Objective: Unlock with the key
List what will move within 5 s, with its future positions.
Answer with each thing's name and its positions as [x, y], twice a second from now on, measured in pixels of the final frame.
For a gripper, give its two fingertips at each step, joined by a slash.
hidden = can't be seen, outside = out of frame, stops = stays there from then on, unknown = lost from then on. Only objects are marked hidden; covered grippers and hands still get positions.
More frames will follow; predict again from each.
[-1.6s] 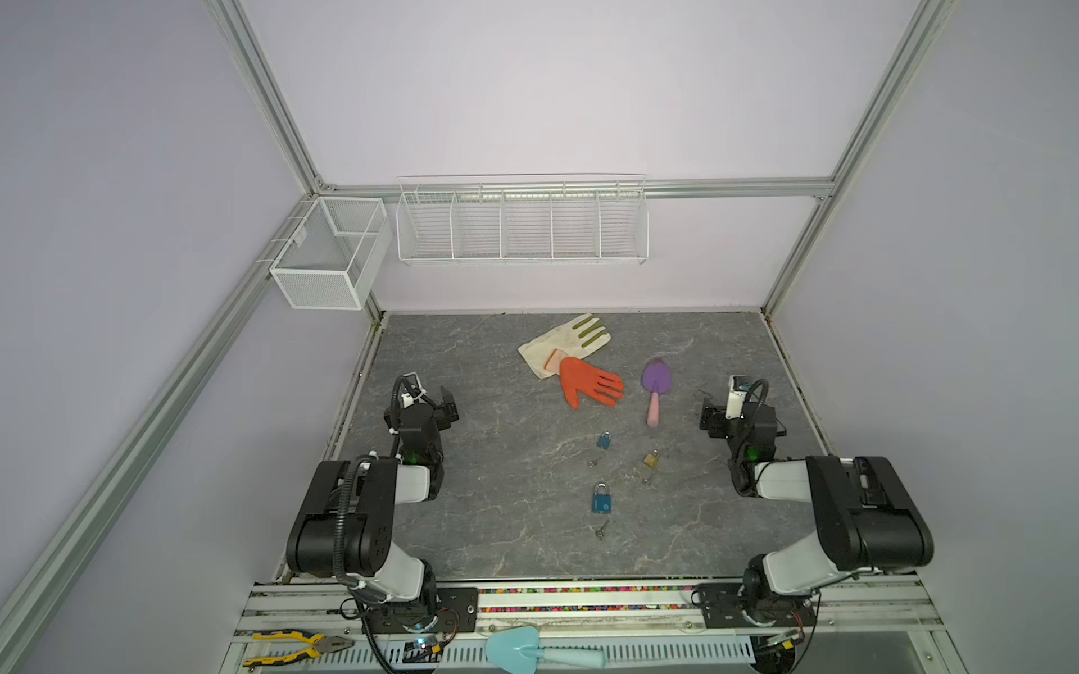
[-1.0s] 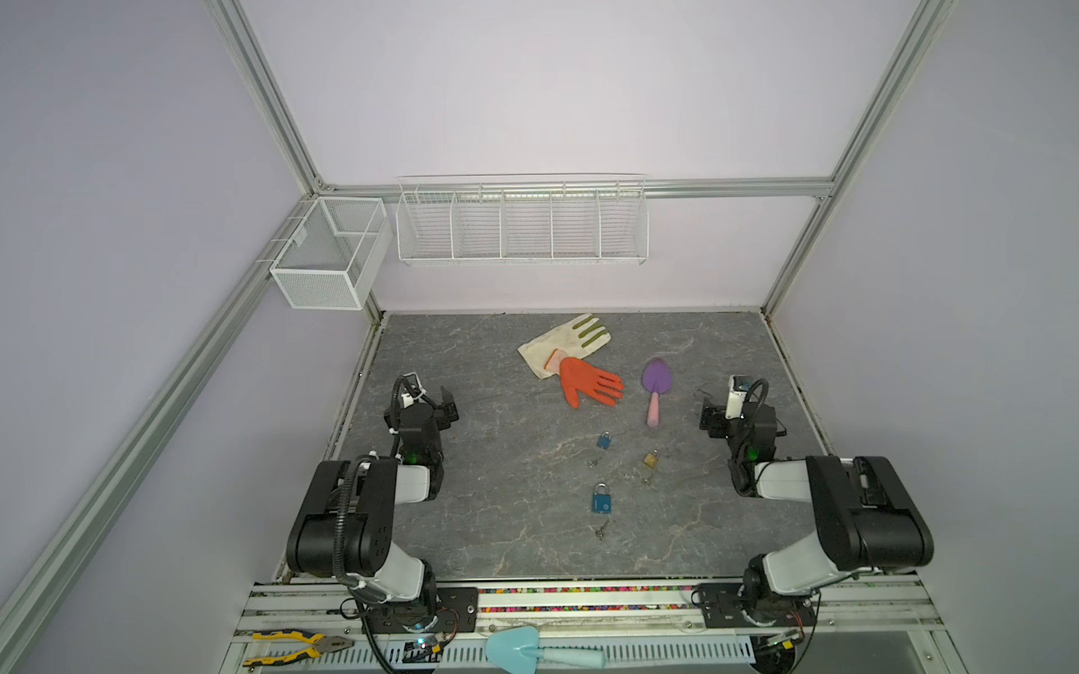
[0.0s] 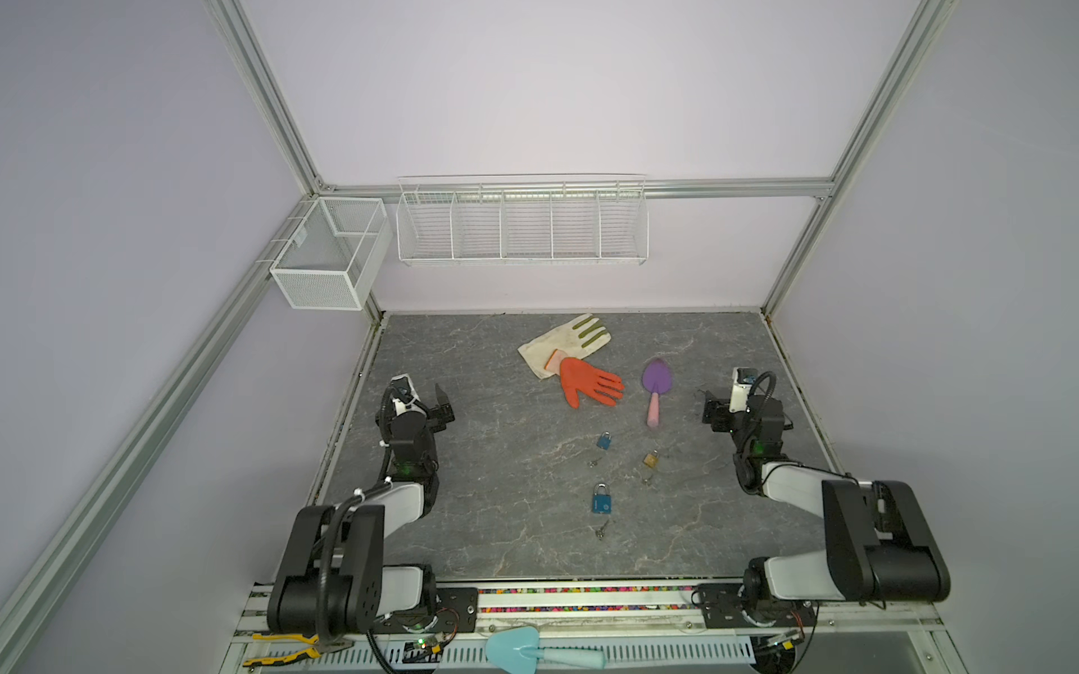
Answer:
robot's left gripper: [391, 400]/[437, 388] [375, 406]/[416, 379] [406, 418]/[439, 392] [474, 427]/[510, 413] [513, 440]/[551, 432] [523, 440]/[561, 434] stops
robot's right gripper: [706, 393]/[743, 394] [729, 375]/[765, 390] [700, 401]/[733, 418] [658, 439]/[692, 451] [651, 468]/[689, 483] [645, 468]/[684, 486] [640, 472]/[681, 490] [642, 478]/[683, 492] [648, 485]/[686, 496] [650, 490]/[686, 499] [638, 488]/[661, 495]

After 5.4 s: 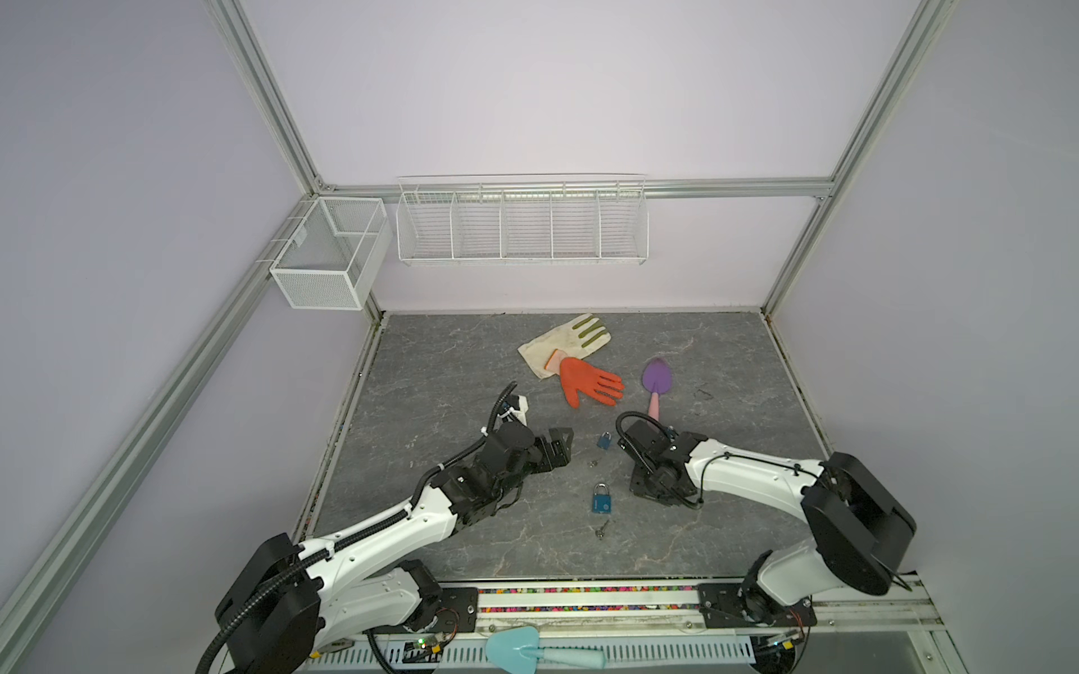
robot's left gripper: [531, 440]/[571, 432] [535, 442]/[574, 435] [538, 443]/[577, 435] [539, 443]/[578, 434] [551, 441]/[583, 424] [586, 431]/[603, 402] [608, 423]/[614, 394] [606, 408]/[606, 384] [597, 408]/[598, 391] [595, 402]/[595, 393] [591, 398]/[592, 395]
robot's right gripper: [642, 489]/[656, 493] [648, 490]/[657, 493] [650, 491]/[656, 492] [649, 488]/[651, 488] [648, 467]/[650, 467] [641, 445]/[642, 444] [612, 422]/[614, 421] [598, 416]/[599, 415] stops

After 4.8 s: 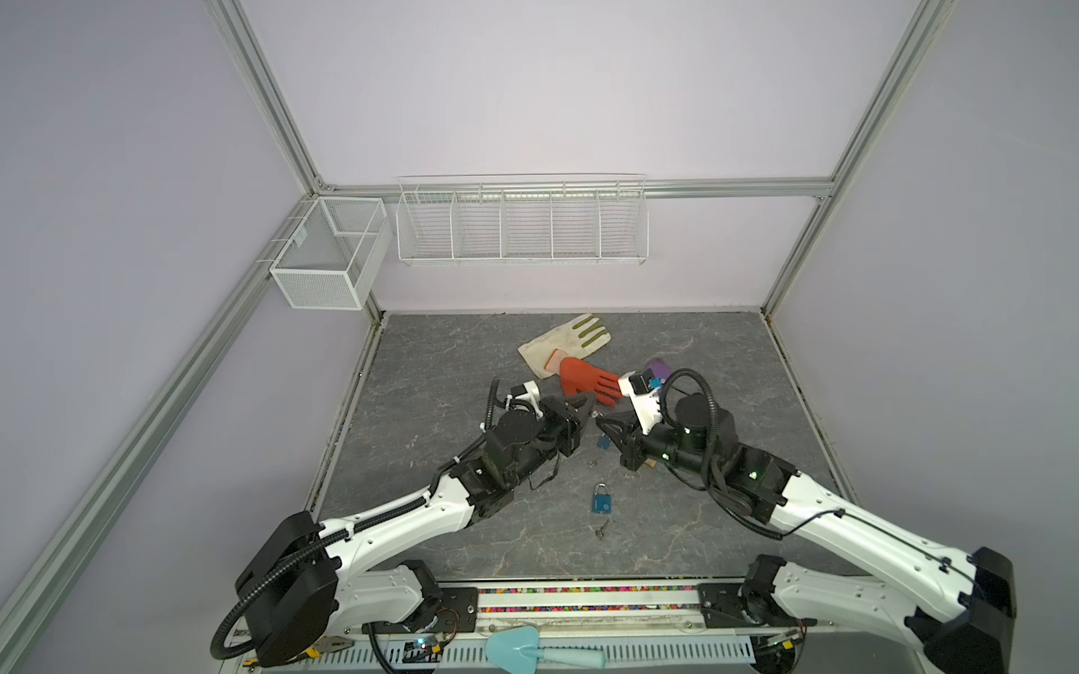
small silver key: [593, 415] [593, 415] [595, 410] [607, 396] [614, 385] [614, 381] [614, 379] [614, 380] [617, 382] [648, 410] hidden
robot's left gripper: [592, 399]/[593, 394] [590, 398]/[590, 396] [580, 366]/[581, 365] [602, 353]/[604, 354] [620, 353]/[622, 354] [623, 354]/[625, 355] [625, 356]/[627, 357] [626, 357]/[627, 358] [622, 354]/[633, 361] [602, 367]/[624, 368] [623, 424]/[648, 427]
robot's right gripper: [595, 422]/[597, 421] [596, 421]/[597, 420] [592, 422]/[610, 411] [609, 395]/[615, 392] [617, 389]/[617, 384] [613, 387]/[613, 383] [613, 385]/[612, 382] [613, 385]/[613, 384] [615, 388]/[615, 388] [648, 407]/[649, 407] [683, 465]/[684, 465]

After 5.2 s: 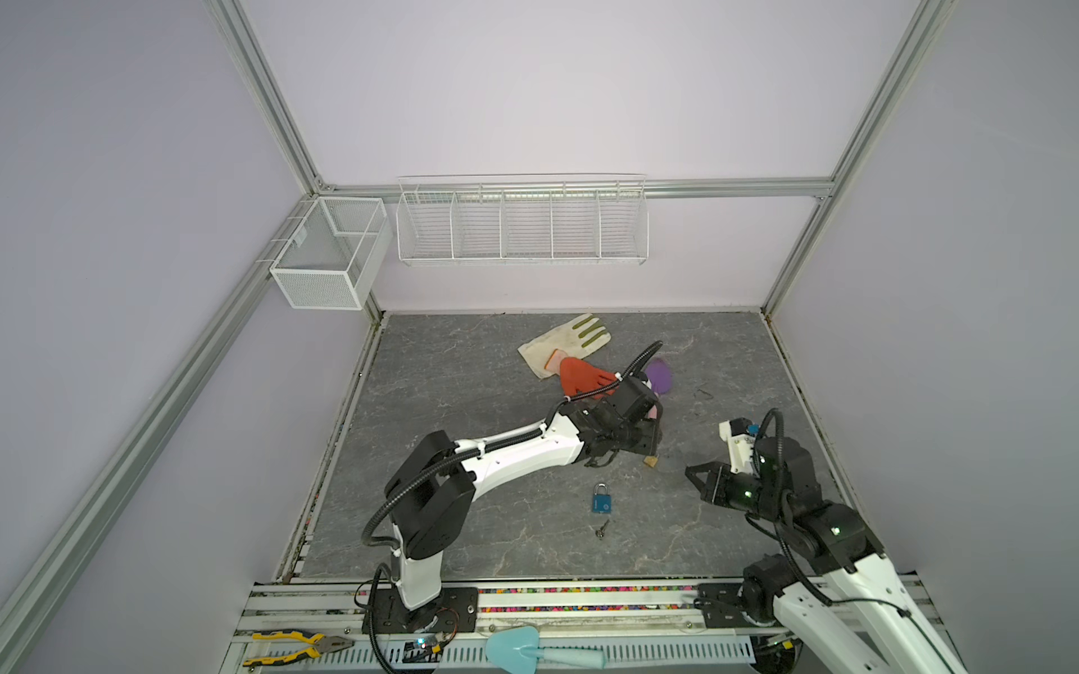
small silver key: hidden hidden hidden hidden hidden hidden hidden hidden [632, 424] [610, 411] hidden
robot's left gripper: [636, 432]/[661, 437] [644, 446]/[668, 456] [650, 447]/[672, 460] [646, 454]/[664, 465] [648, 456]/[662, 465] [647, 457]/[659, 465] [648, 455]/[657, 459] [625, 396]/[635, 394] [598, 392]/[606, 386] [588, 396]/[595, 390] [585, 394]/[593, 388]
robot's right gripper: [686, 471]/[688, 472] [695, 474]/[696, 475] [700, 474]/[701, 474] [704, 474]/[705, 474] [704, 474]/[705, 474] [704, 474]/[705, 474] [702, 473]/[703, 473] [681, 447]/[683, 447] [629, 433]/[631, 433] [607, 412]/[609, 412] [601, 411]/[603, 411]

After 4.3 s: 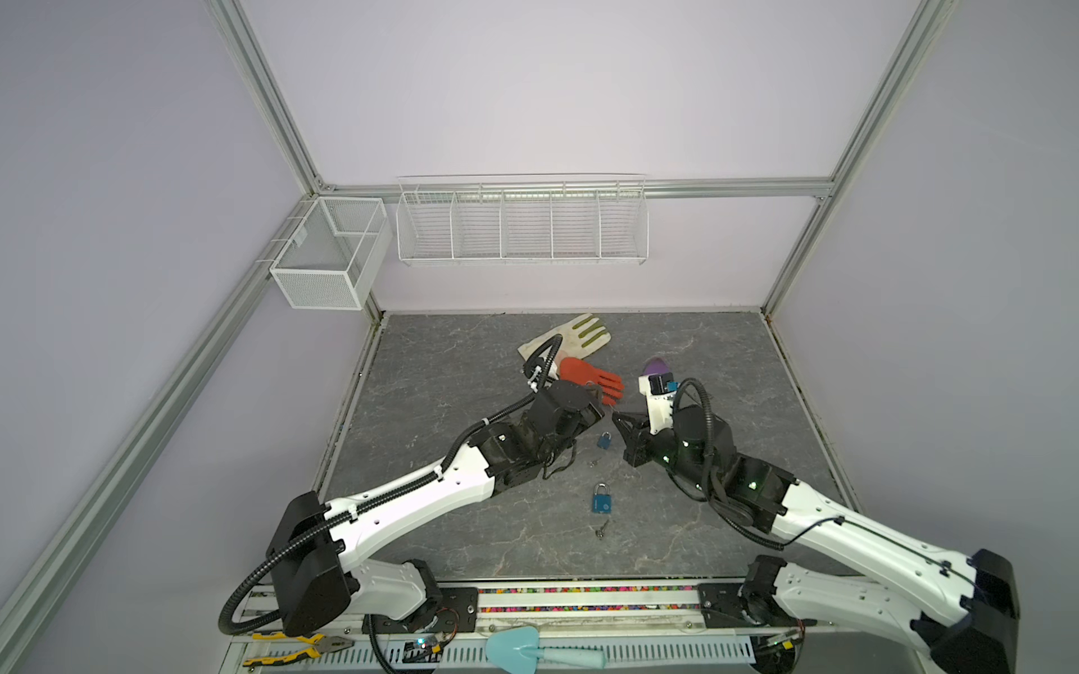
robot's left gripper: [590, 396]/[598, 390] [586, 393]/[594, 387] [583, 393]/[590, 387] [583, 393]/[590, 387] [586, 389]/[593, 383] [588, 390]/[595, 384] [590, 390]/[597, 384] [595, 386]/[603, 381] [586, 383]/[593, 378] [589, 372]/[595, 369] [590, 372]/[597, 369]
robot's right gripper: [612, 417]/[614, 416] [604, 411]/[605, 410] [598, 413]/[600, 413] [597, 411]/[599, 410] [597, 408]/[599, 407] [601, 406]/[603, 406] [598, 402]/[599, 402] [599, 398]/[600, 397] [590, 397]/[591, 397] stops

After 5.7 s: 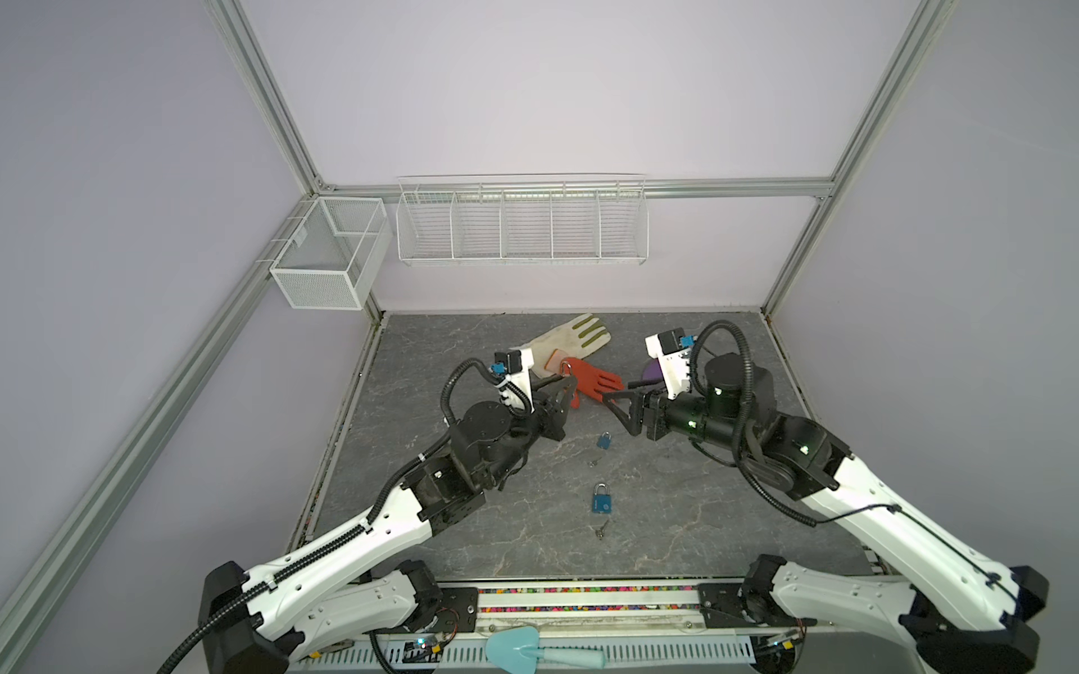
small brass padlock: [563, 391] [587, 413] [595, 421] [595, 422] [595, 426] [593, 426] [589, 425] [585, 423] [583, 421] hidden hidden
robot's left gripper: [563, 378]/[573, 379] [581, 413]/[592, 419] [590, 415]/[601, 421] [588, 416]/[599, 422] [587, 419]/[597, 426] [582, 418]/[593, 425] [580, 417]/[591, 423] [580, 417]/[591, 423] [576, 415]/[587, 421] [525, 420]/[536, 421] [518, 447]/[528, 446]
robot's right gripper: [603, 397]/[627, 387] [594, 409]/[629, 398] [592, 403]/[631, 396] [597, 398]/[638, 390] [596, 403]/[637, 391] [600, 411]/[640, 397] [609, 414]/[649, 398] [598, 415]/[636, 397] [596, 418]/[634, 399] [600, 434]/[638, 422] [590, 444]/[627, 439]

